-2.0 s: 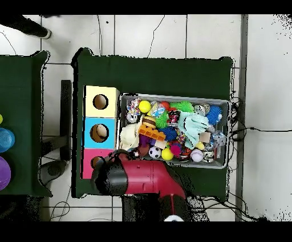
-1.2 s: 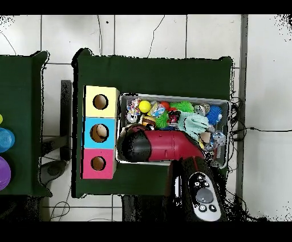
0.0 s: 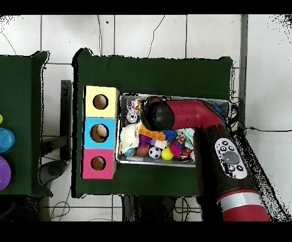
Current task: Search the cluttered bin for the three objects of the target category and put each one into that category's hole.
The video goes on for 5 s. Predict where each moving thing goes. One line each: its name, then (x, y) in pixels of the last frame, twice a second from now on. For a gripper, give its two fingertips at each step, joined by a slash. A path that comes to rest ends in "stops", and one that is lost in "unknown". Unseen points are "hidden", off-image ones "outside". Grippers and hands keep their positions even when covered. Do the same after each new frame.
gripper: (151, 100)/(160, 98) (157, 100)/(166, 98) (156, 104)/(165, 102) (154, 105)/(163, 103) (150, 106)/(158, 104) (145, 108)/(153, 105) (140, 111)/(148, 107) (145, 112)/(153, 109) (152, 112)/(160, 109) (156, 114)/(164, 111) (157, 114)/(165, 111)

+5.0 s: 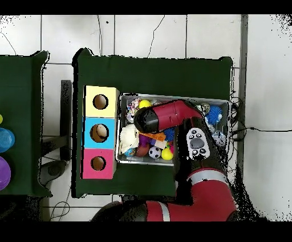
gripper: (157, 114)/(165, 111) (157, 113)/(165, 110) (155, 113)/(163, 110) (153, 112)/(161, 110) (152, 107)/(160, 105) (151, 104)/(159, 101) (151, 101)/(159, 98) (147, 103)/(155, 100) stops

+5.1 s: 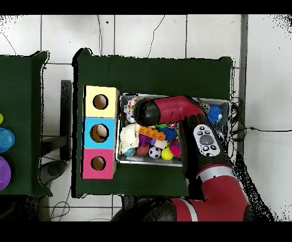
gripper: (146, 105)/(154, 102) (147, 103)/(155, 101) (148, 103)/(156, 100) (150, 102)/(158, 99) (153, 100)/(160, 98) (159, 100)/(164, 99) (160, 100)/(162, 100) (151, 107)/(152, 106) (131, 107)/(131, 107) (114, 108)/(114, 108) (114, 110)/(114, 110)

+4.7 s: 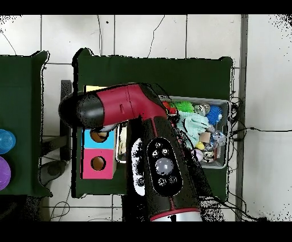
gripper: (113, 109)/(113, 109) (117, 109)/(117, 109) (131, 106)/(131, 106) (143, 99)/(143, 99) (142, 93)/(147, 91) (136, 93)/(145, 90) (151, 102)/(158, 96) (146, 109)/(151, 102) (126, 111)/(131, 103) (123, 111)/(127, 103) (125, 113)/(129, 105)

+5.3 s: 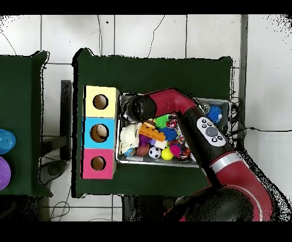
gripper: (126, 113)/(131, 105) (129, 108)/(133, 101) (126, 102)/(131, 94) (126, 100)/(131, 93) (130, 101)/(134, 93) (133, 101)/(137, 94) (132, 105)/(137, 97) (131, 109)/(136, 102) (131, 108)/(134, 104) (130, 107)/(130, 107) (126, 109)/(126, 109)

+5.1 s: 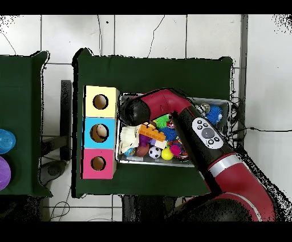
gripper: (126, 109)/(126, 109) (125, 112)/(127, 107) (128, 112)/(131, 104) (134, 107)/(138, 99) (139, 104)/(143, 96) (139, 106)/(143, 98) (138, 108)/(140, 100) (139, 115)/(141, 107) (143, 120)/(144, 117) (142, 120)/(143, 118) (141, 120)/(141, 119)

